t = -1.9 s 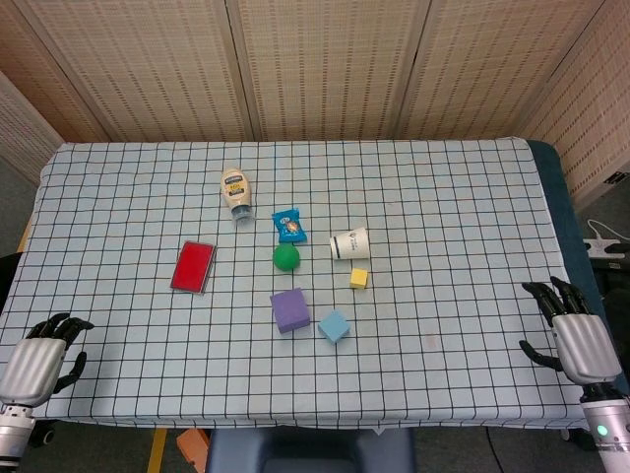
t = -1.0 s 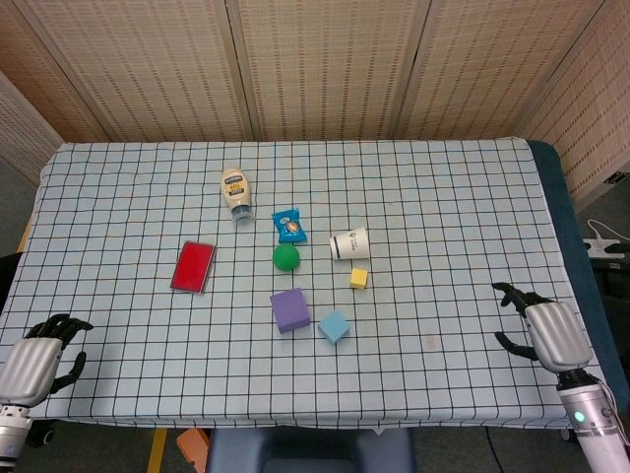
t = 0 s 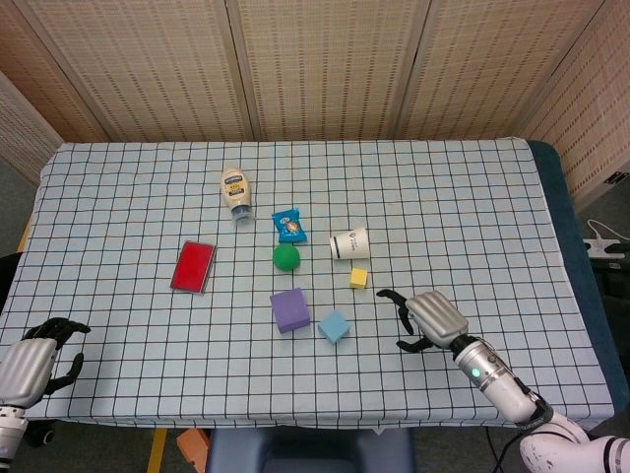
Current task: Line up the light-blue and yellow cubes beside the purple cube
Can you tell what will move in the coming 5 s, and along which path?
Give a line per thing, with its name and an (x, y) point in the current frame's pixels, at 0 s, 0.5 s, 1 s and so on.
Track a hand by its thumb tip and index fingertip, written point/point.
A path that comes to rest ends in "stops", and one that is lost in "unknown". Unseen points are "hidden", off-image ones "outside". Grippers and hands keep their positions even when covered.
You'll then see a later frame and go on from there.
light-blue cube: (334, 327) (334, 327) (334, 327) (334, 327) (336, 331) (338, 324) (331, 309) (322, 302) stops
right robot hand: (398, 343)/(377, 295) (378, 343)/(358, 295) (364, 340)/(347, 299) (350, 339)/(336, 305) (347, 340)/(336, 313) (348, 333)/(341, 307) (340, 318)/(335, 292) (330, 311)/(327, 286) stops

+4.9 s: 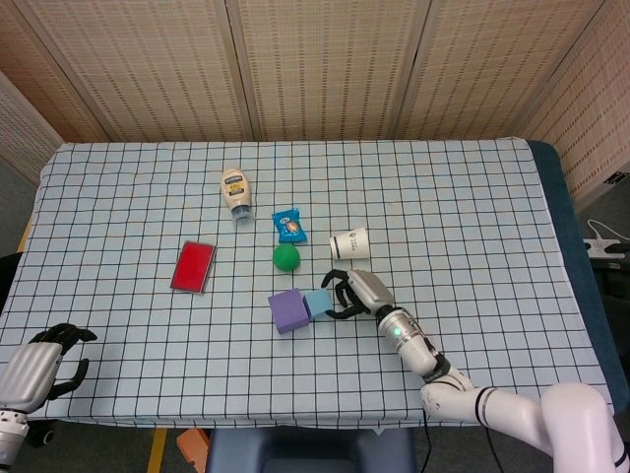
right robot hand: (326, 311)/(323, 288) (331, 311)/(324, 280) (344, 312)/(332, 289) (348, 314)/(331, 297) (345, 314)/(326, 295) (351, 310)/(332, 286) (380, 291)/(371, 257) (373, 298)/(366, 270) (367, 295)/(363, 271) (365, 293)/(361, 270) (363, 292)/(363, 277)

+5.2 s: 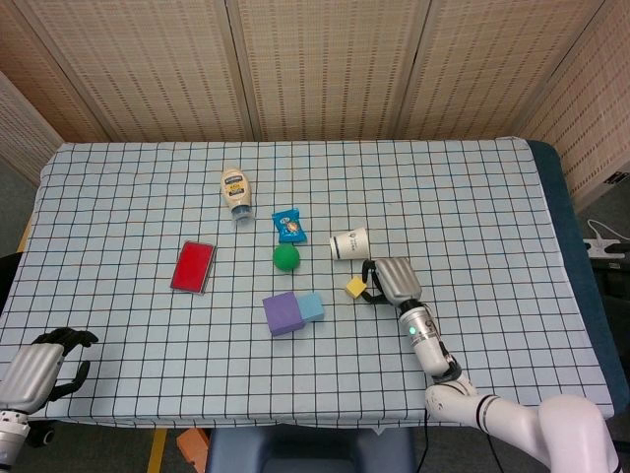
yellow cube: (355, 287) (353, 287) (352, 287) (350, 288) (349, 288) (350, 288) (349, 289) (342, 293) (334, 299) (331, 301) (329, 302)
right robot hand: (362, 292)/(364, 282) (360, 293)/(362, 282) (359, 292)/(359, 281) (356, 293)/(358, 283) (353, 295)/(354, 281) (352, 295)/(346, 267) (351, 297)/(349, 278) (343, 301)/(344, 283) (335, 306)/(335, 289) (332, 308)/(333, 290) (330, 309)/(330, 291)

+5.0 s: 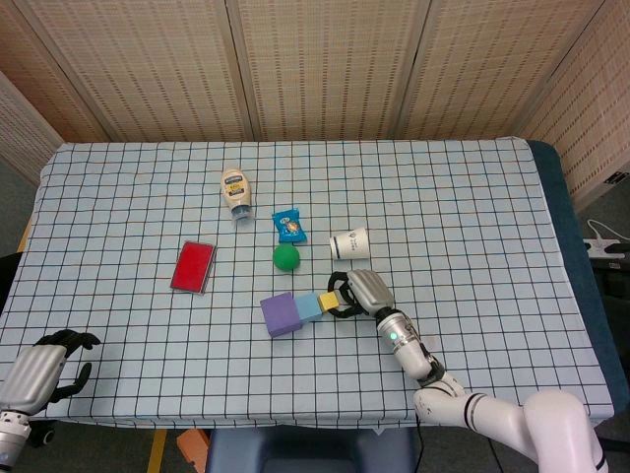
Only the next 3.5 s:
right robot hand: (330, 309)/(330, 291) (330, 310)/(326, 284) (335, 305)/(328, 277) (349, 307)/(334, 292) (347, 313)/(331, 299) (350, 310)/(333, 293) (407, 306)/(395, 276) (471, 313)/(466, 272)

